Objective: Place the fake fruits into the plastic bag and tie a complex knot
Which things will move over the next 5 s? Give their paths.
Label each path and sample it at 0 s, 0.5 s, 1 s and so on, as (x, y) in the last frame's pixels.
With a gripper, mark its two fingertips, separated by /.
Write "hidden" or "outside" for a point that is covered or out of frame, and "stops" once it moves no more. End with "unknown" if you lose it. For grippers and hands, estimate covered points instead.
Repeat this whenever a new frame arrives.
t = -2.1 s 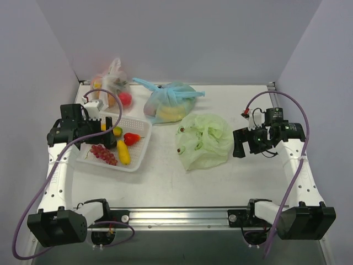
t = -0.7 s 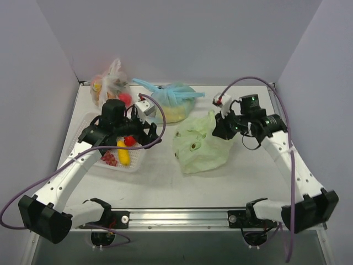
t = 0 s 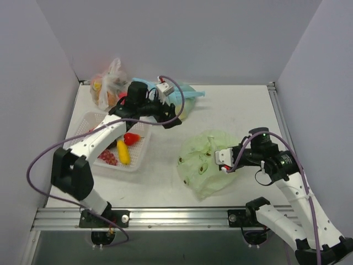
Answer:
light green plastic bag: (208, 162) (207, 165) (204, 145) (196, 135) (203, 144) (200, 143) (207, 137) (212, 135) (212, 137) (213, 138) (212, 140)
robot's left gripper: (173, 112)/(182, 123) (201, 134)/(209, 146) (184, 114)/(184, 114) (175, 102)/(175, 102) (185, 107)/(185, 107) (189, 106)/(189, 106) (189, 101)/(189, 103) (171, 101)/(177, 105) (205, 128)/(211, 128) (218, 128)/(219, 128) (178, 111)/(178, 111)
robot's right gripper: (219, 156)/(219, 154) (221, 162)/(221, 160) (236, 157)/(236, 156) (248, 172)/(246, 149) (239, 142)/(247, 119) (220, 147)/(226, 128) (223, 131)/(224, 130) (223, 127)/(224, 127) (221, 126)/(222, 126) (220, 128)/(221, 128) (252, 128)/(253, 129)

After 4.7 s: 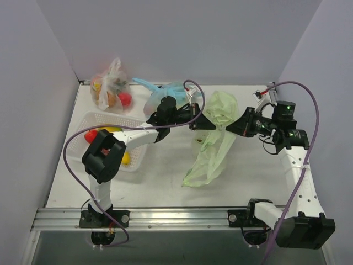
light green plastic bag: (214, 139) (210, 142) (206, 144) (212, 144) (216, 145) (212, 144) (214, 142) (219, 140) (216, 139) (207, 136) (201, 135)
long yellow fruit: (123, 152) (123, 152) (123, 152) (123, 152) hidden (123, 152) (123, 152) (123, 152) (124, 146) (130, 125) (150, 110)
robot's left gripper: (215, 127)/(215, 127) (177, 119)/(177, 119) (173, 131)/(179, 131) (186, 144)/(187, 154) (189, 152)/(192, 168) (138, 119)/(151, 132) (116, 139)/(129, 148) (115, 149)/(130, 153) (120, 155)/(129, 155) (122, 133)/(131, 134) (145, 110)/(152, 115)
robot's right gripper: (227, 128)/(228, 128) (251, 129)/(252, 129) (227, 133)/(228, 132) (220, 130)/(221, 130) (215, 125)/(216, 125) (205, 138)/(206, 136) (213, 131)/(214, 131) (216, 131)/(217, 130) (214, 130)/(215, 130) (212, 116)/(213, 117) (220, 106)/(220, 107)

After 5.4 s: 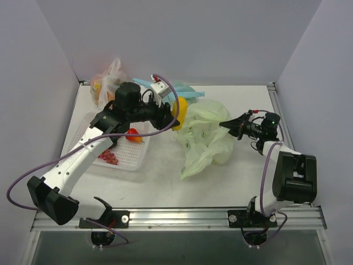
light green plastic bag: (205, 135) (215, 137) (219, 134) (218, 135) (211, 140) (203, 145) (189, 152) stops
long yellow fruit: (179, 113) (217, 127) (223, 137) (222, 139) hidden hidden (185, 159) stops
red pear: (133, 135) hidden (133, 135) hidden hidden (133, 135) hidden hidden (133, 135) (133, 135) (132, 127)
robot's left gripper: (173, 114)/(179, 122) (213, 127)/(217, 136) (201, 119)/(203, 138) (207, 132)/(202, 151) (206, 142)/(206, 142) (187, 134)/(187, 134) (174, 154)/(170, 168) (134, 126)/(151, 131) (121, 140)/(137, 135) (124, 140)/(140, 133) (127, 140)/(138, 136)
robot's right gripper: (220, 123)/(220, 125) (229, 119)/(229, 120) (236, 119)/(236, 121) (237, 118)/(236, 120) (233, 103)/(233, 105) (221, 119)/(222, 120) (214, 131)/(216, 131) (216, 132)/(218, 131) stops

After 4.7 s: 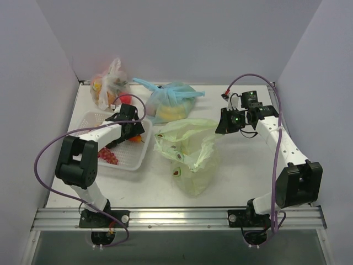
red pear: (133, 135) (131, 122) (164, 114) (179, 136) (192, 153) stops
dark round fruit: (110, 142) (110, 142) hidden hidden (110, 142) (110, 142) (117, 140) (161, 130) (184, 125) (190, 161) (190, 161)
robot's left gripper: (124, 140)/(140, 133) (126, 131)/(136, 129) (162, 119)/(171, 123) (181, 125)/(190, 140) (108, 115)/(123, 122) (99, 138)/(116, 138) (105, 144)/(117, 143) (152, 109)/(162, 117) (188, 132)/(195, 148) (128, 106)/(140, 119) (116, 124)/(118, 142)

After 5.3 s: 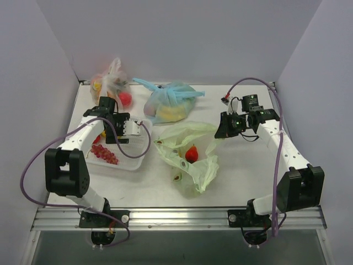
yellow-green mango: (110, 132) (110, 134) (110, 134) (109, 134) hidden (190, 137) hidden hidden hidden hidden hidden
red apple: (92, 136) (92, 137) (91, 139) (91, 140) (93, 137) (93, 137) (93, 137) (93, 137) (93, 137) (103, 128) (138, 118)
robot's left gripper: (118, 125)/(117, 141) (118, 130)/(116, 141) (117, 131)/(115, 142) (118, 134)/(116, 143) (158, 94)/(160, 107) (200, 125)/(201, 134) (172, 104)/(179, 117) (100, 121)/(112, 134) (92, 130)/(103, 140) (92, 134)/(100, 141) (148, 92)/(155, 103)

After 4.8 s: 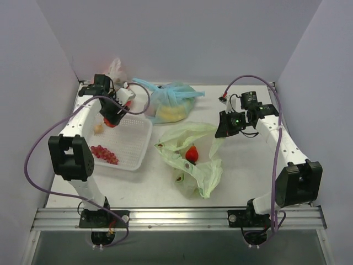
red apple: (111, 120) (190, 113) hidden (211, 166) (211, 166) (211, 166) (211, 166) (211, 166) hidden hidden hidden
bunch of red grapes: (104, 155) (104, 155) (104, 155) (104, 155) (104, 155) (105, 152) (115, 129) (167, 116) (187, 129) (193, 140) (199, 150)
robot's left gripper: (110, 115)/(118, 124) (188, 101)/(192, 114) (195, 126)/(199, 141) (115, 107)/(121, 125) (106, 142)/(102, 159) (111, 146)/(106, 159) (116, 135)/(116, 137) (169, 110)/(169, 112) (210, 133)/(210, 135) (203, 131)/(203, 150) (207, 174)/(193, 192)
robot's right gripper: (216, 136)/(217, 136) (216, 135)/(217, 134) (216, 133)/(217, 132) (216, 134)/(217, 133) (216, 135)/(217, 134) (216, 135)/(217, 134) (216, 135)/(217, 134) (215, 134)/(216, 134) (213, 133)/(214, 133) (212, 132)/(213, 132) (208, 130)/(209, 130)

